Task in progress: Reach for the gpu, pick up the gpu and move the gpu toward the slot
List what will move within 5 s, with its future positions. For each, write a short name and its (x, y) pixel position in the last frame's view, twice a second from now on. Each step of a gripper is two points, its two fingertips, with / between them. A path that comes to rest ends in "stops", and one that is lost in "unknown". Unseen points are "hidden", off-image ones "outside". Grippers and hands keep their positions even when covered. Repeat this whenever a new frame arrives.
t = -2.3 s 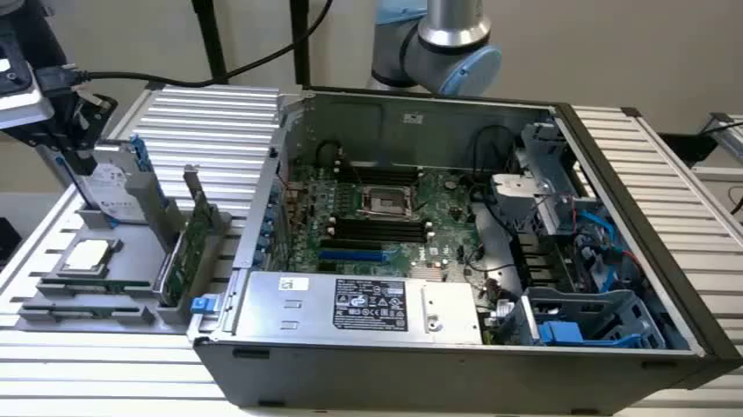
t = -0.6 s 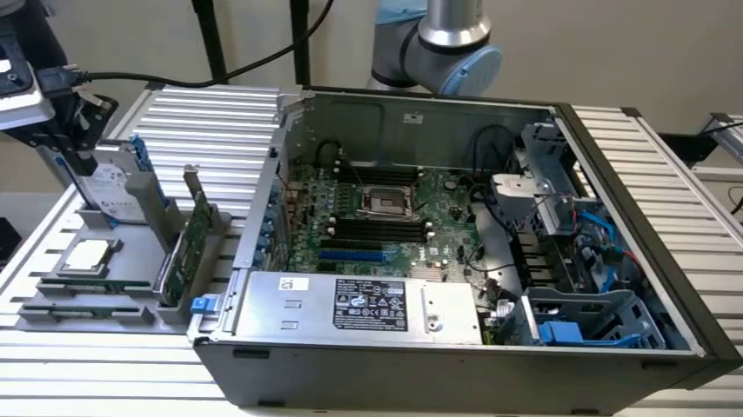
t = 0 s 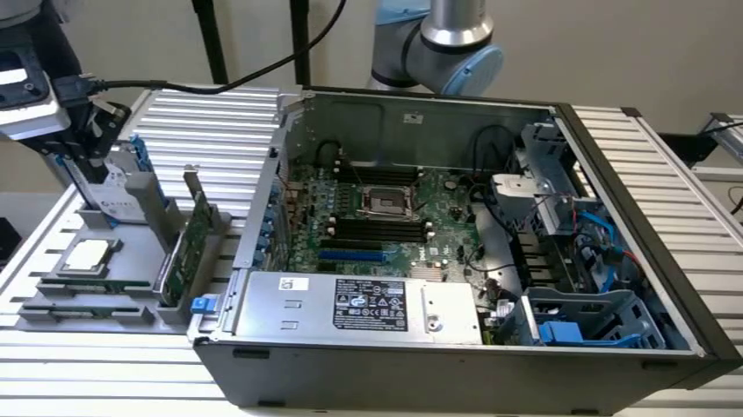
gripper: (94, 182)/(103, 180) (112, 190)/(122, 188) (126, 197)/(135, 195) (136, 203)/(145, 200) (145, 207)/(155, 205) (152, 210)/(161, 207) (152, 210)/(161, 207) (149, 209)/(164, 207) (144, 208)/(169, 206) (138, 208)/(174, 207) (136, 212)/(176, 211)

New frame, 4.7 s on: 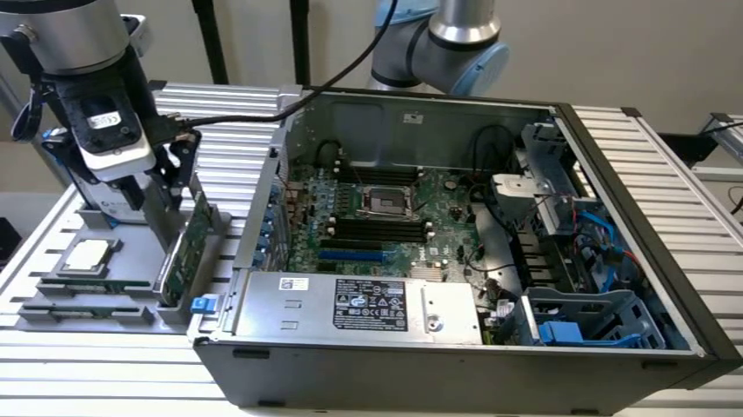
gripper: (136, 208)/(176, 207) (136, 214)/(176, 213) (137, 221)/(178, 219) (139, 227)/(180, 226) (144, 231)/(183, 231) (148, 235)/(186, 235) (153, 240)/(189, 240) (157, 244)/(192, 245) stops

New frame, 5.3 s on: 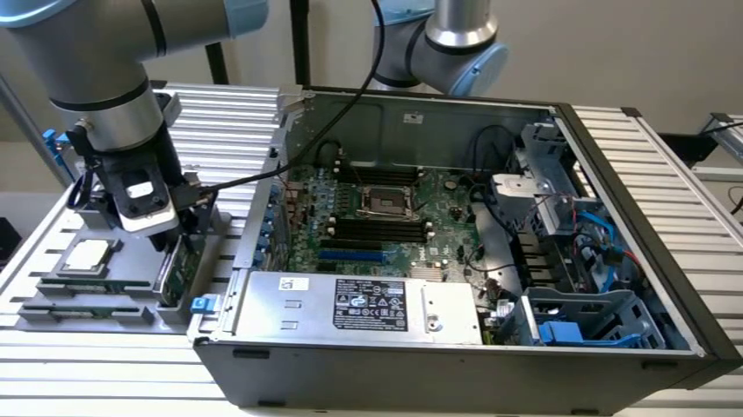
green graphics card: (185, 251) (185, 251) (185, 251) (185, 251) (185, 251) (185, 251) (185, 250) (184, 247) (182, 243) (181, 239) (177, 231)
gripper: (160, 249)/(193, 250) (167, 251)/(188, 252) (169, 251)/(186, 253) (169, 251)/(186, 253) (169, 251)/(186, 253) (169, 251)/(186, 252) (169, 249)/(186, 250) (168, 245)/(185, 246) (166, 241)/(183, 242) (164, 237)/(182, 238) (161, 227)/(179, 228)

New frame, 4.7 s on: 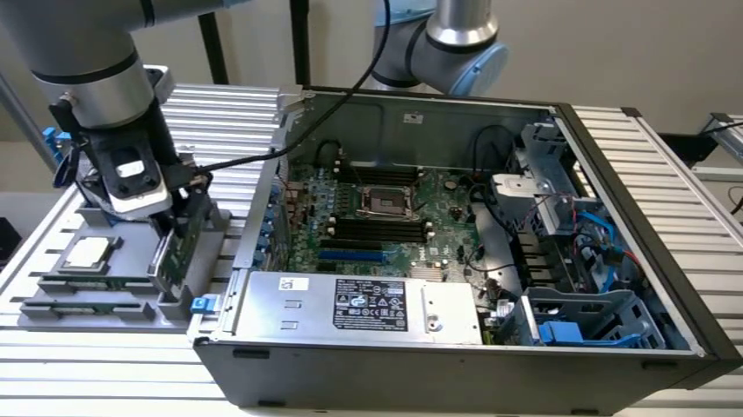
green graphics card: (180, 237) (176, 227) (171, 216) (167, 206) (173, 193) (181, 180) (190, 167) (204, 158) (220, 151) (240, 150) (260, 152)
gripper: (164, 235)/(181, 236) (159, 222)/(177, 223) (155, 208)/(173, 210) (151, 195)/(169, 197) (156, 180)/(175, 183) (164, 164)/(184, 167) (171, 149)/(193, 152) (185, 134)/(209, 138) (204, 127)/(227, 130) (227, 125)/(249, 129) (250, 127)/(272, 130)

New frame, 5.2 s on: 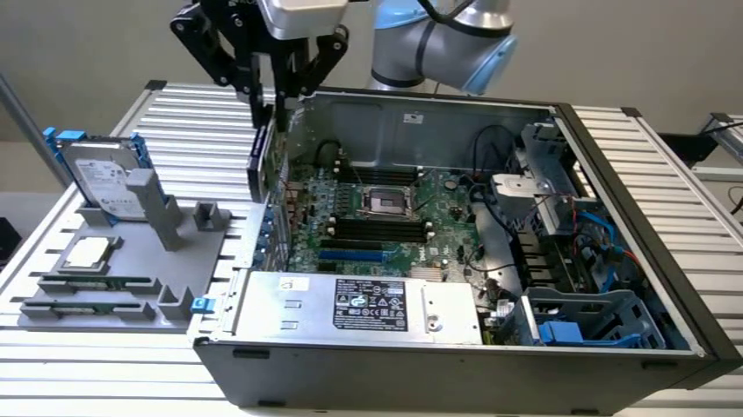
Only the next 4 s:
green graphics card: (268, 153) (291, 155) (316, 157) (341, 161) (365, 164) (386, 169) (401, 172) (409, 174) (412, 175)
gripper: (259, 127)/(282, 131) (283, 130)/(306, 133) (308, 134)/(331, 136) (332, 139)/(356, 141) (356, 144)/(379, 146) (378, 149)/(401, 152) (392, 154)/(415, 156) (400, 157)/(423, 159) (403, 157)/(426, 160)

